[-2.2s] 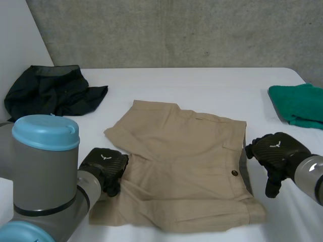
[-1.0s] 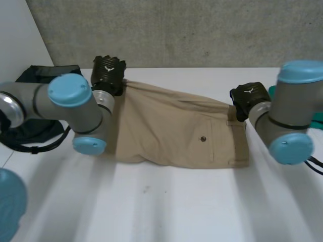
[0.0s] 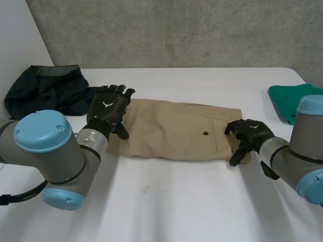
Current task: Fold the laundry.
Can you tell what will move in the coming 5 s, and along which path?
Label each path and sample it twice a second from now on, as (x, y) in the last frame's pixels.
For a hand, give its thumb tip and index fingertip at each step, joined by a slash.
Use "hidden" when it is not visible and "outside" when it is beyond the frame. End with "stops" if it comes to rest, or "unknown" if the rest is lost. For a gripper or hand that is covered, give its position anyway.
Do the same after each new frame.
tan shorts: (178, 130) (200, 137) (189, 141) (177, 143) (177, 144) (176, 144) (174, 141) (202, 126) (259, 67) (298, 75) (307, 104)
left robot hand: (126, 138)/(134, 91) (120, 137)/(127, 89) (126, 121)/(133, 71) (157, 133)/(168, 89) (156, 130)/(176, 82) (155, 131)/(182, 81) (155, 137)/(183, 86) (155, 137)/(183, 85) (156, 137)/(184, 86) (158, 140)/(185, 89) (158, 138)/(185, 86)
right robot hand: (232, 164)/(226, 132) (275, 138)/(265, 114) (230, 126)/(218, 90) (202, 136)/(192, 94) (211, 142)/(200, 98) (208, 158)/(196, 115) (194, 163)/(183, 130) (222, 133)/(212, 109) (279, 72)/(276, 48) outside outside

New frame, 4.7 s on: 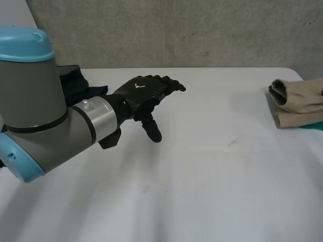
dark navy shorts: (49, 102) (49, 102) (49, 102) (49, 102) (79, 114) (144, 146) (157, 153) (157, 153) (159, 152) (158, 154) (146, 89)
left robot hand: (158, 141)/(185, 90) (157, 136)/(185, 83) (64, 78)/(83, 43) (42, 111)/(47, 97) (68, 99)/(76, 76) (103, 127)/(119, 83) (89, 160)/(95, 115) (95, 190)/(101, 146) (104, 182)/(113, 153) (106, 179)/(114, 154) (100, 65)/(107, 41)
right robot hand: outside outside (206, 140)/(192, 91) (214, 175)/(195, 128) (219, 165)/(200, 118) (226, 149)/(204, 102) (171, 143)/(153, 110) (154, 149)/(138, 129) (187, 116)/(170, 94) (169, 137)/(151, 118) (185, 50)/(174, 31)

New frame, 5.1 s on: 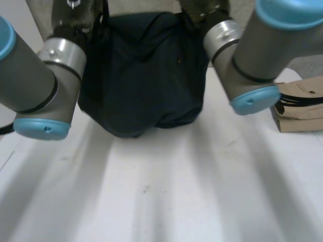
dark navy shorts: (143, 72) (144, 137) (146, 149) (146, 148) (146, 142) (145, 135) (147, 133) (156, 94) (169, 90) (166, 55) (169, 138)
left robot hand: (98, 36)/(105, 13) (122, 130)/(135, 89) (114, 209)/(129, 163) (116, 218)/(129, 176) (117, 178)/(127, 146) (107, 142)/(116, 108) (103, 134)/(112, 102) (82, 66)/(91, 30) (113, 97)/(123, 76) outside (114, 174)/(127, 149)
right robot hand: (191, 26)/(182, 8) (216, 129)/(201, 104) (222, 146)/(209, 123) (222, 149)/(210, 126) (224, 157)/(207, 127) (223, 158)/(199, 123) (211, 142)/(190, 120) (260, 67)/(241, 44) (237, 114)/(219, 96) outside (230, 176)/(210, 152)

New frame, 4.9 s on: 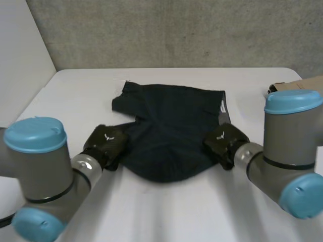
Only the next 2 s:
dark navy shorts: (168, 131) (175, 166) (175, 166) (182, 139) (184, 127)
left robot hand: (115, 167)/(127, 142) (112, 201)/(127, 175) (112, 214)/(126, 190) (134, 126)/(143, 101) (142, 94)/(148, 74)
right robot hand: (226, 167)/(206, 144) (249, 213)/(224, 187) (248, 203)/(226, 177) (234, 138)/(221, 117) (226, 102)/(219, 84)

